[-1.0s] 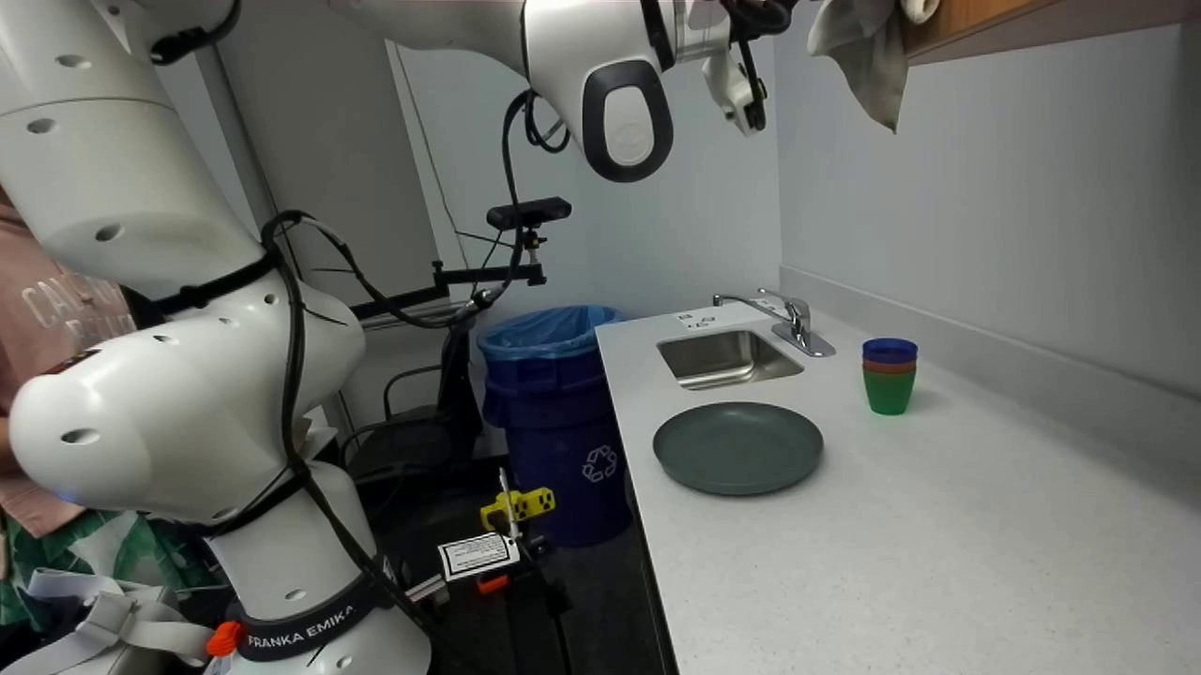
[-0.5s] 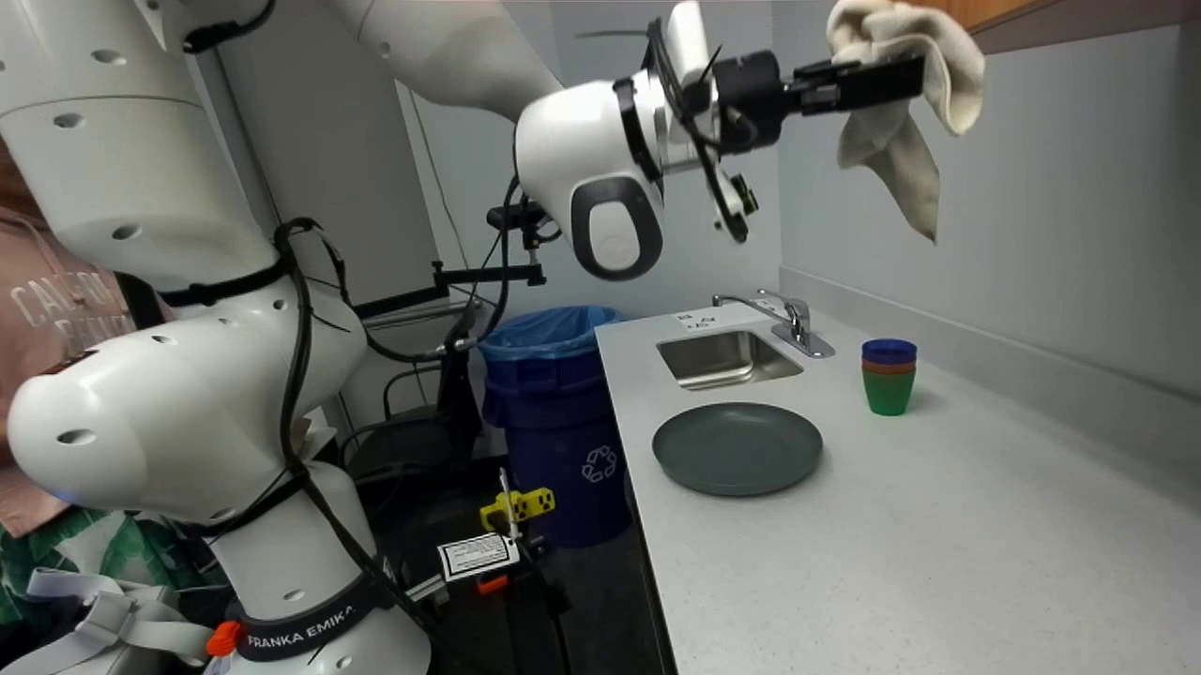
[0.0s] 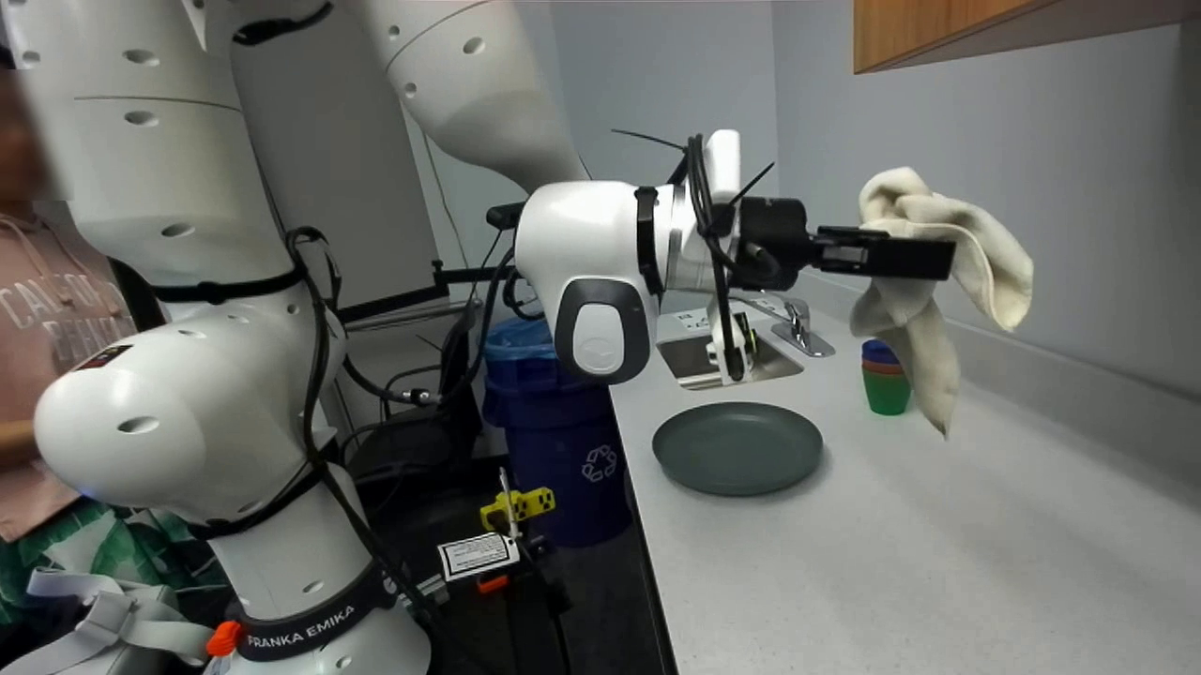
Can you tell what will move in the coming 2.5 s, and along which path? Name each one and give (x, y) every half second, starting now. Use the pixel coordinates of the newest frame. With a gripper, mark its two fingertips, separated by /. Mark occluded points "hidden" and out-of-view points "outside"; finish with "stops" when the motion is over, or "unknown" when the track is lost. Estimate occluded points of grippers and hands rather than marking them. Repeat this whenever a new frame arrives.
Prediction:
cream cloth towel: (933, 277) (855, 358) (873, 453) (920, 572) (929, 596) (929, 596)
gripper: (953, 252)/(953, 252) (871, 361)/(871, 361) (870, 435)/(867, 432) (883, 549)/(858, 509) (811, 476)/(786, 434) (799, 364)/(771, 338)

